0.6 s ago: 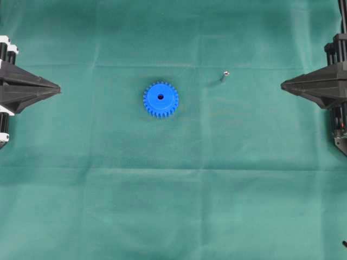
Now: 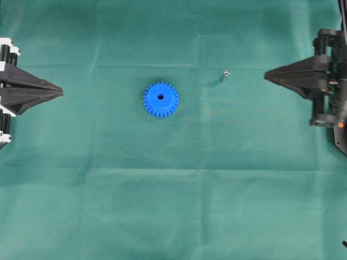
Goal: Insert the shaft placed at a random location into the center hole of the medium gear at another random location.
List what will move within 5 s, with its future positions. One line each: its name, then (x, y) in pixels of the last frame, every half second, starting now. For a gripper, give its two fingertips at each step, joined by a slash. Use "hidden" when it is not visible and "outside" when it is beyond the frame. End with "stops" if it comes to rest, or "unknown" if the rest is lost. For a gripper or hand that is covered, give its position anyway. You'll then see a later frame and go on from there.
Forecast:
small metal shaft: (225, 75) (225, 75) (225, 75) (225, 75) (225, 75) (224, 73) (226, 66) (217, 66) (200, 71) (184, 77) (171, 81)
robot's right gripper: (262, 74)/(262, 74) (231, 83)/(238, 51) (219, 85)/(227, 58) (215, 84)/(223, 60) (219, 74)/(220, 70) (218, 72)/(219, 69) (220, 62)/(221, 59) (221, 61)/(222, 57) (203, 65)/(204, 61) (168, 78)/(169, 73) (154, 83)/(154, 79)

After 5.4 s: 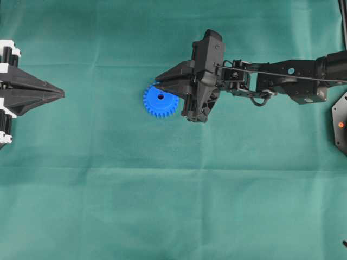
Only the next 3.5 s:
small metal shaft: (160, 85) (159, 87) (159, 90) (159, 93) (160, 95) stops
robot's right gripper: (153, 84)/(153, 80) (152, 86)/(152, 81) (151, 90)/(152, 86) (151, 93)/(152, 89) (153, 96)/(154, 92) (153, 96)/(153, 92) (151, 103)/(155, 85) (151, 104)/(155, 82)

